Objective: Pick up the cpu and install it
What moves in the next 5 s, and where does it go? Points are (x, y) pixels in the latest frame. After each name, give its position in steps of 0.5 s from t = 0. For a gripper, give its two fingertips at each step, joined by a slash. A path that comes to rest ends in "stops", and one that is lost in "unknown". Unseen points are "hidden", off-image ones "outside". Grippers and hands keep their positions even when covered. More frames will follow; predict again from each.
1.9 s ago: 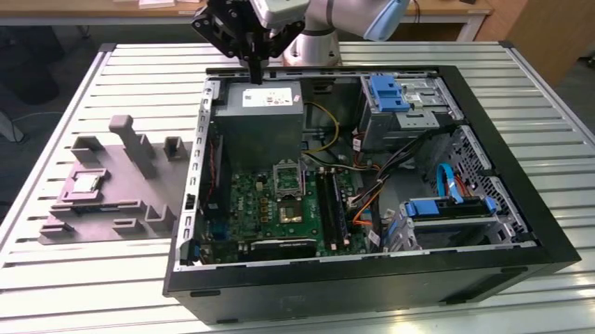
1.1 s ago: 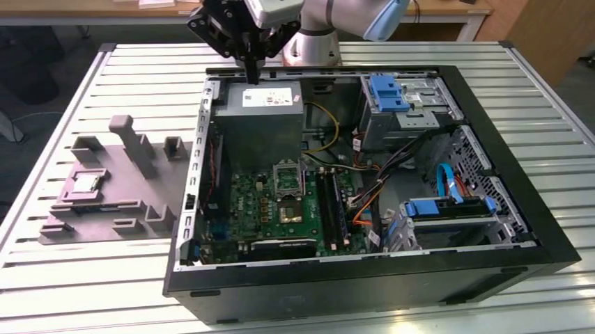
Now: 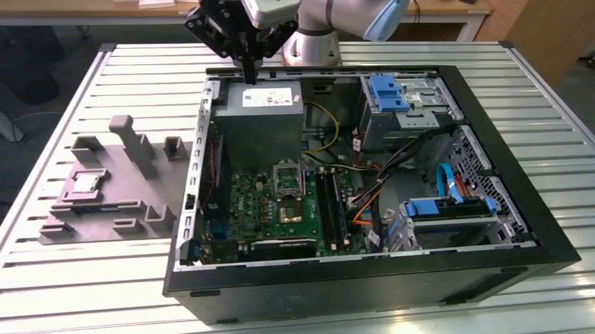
gripper: (253, 84)/(253, 84) (250, 84)/(250, 84) (249, 84)/(249, 84) (248, 84)/(248, 84) (247, 84)/(246, 84) (246, 84)/(245, 84) (245, 84)/(245, 84) (239, 85)/(238, 85) stops

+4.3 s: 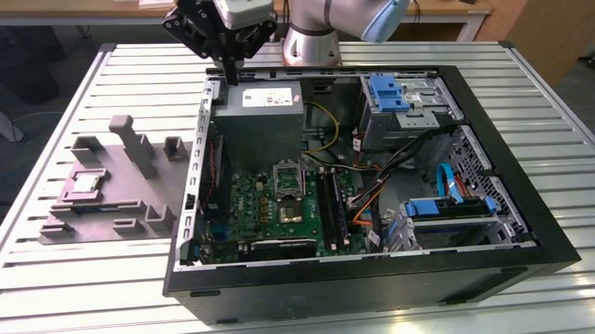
gripper: (236, 85)/(235, 85) (235, 85)/(234, 85) (234, 85)/(233, 85) (232, 85)/(232, 85) (230, 85)/(230, 85) (228, 85)/(228, 85) (227, 85)/(227, 85) (226, 85)/(225, 85) stops

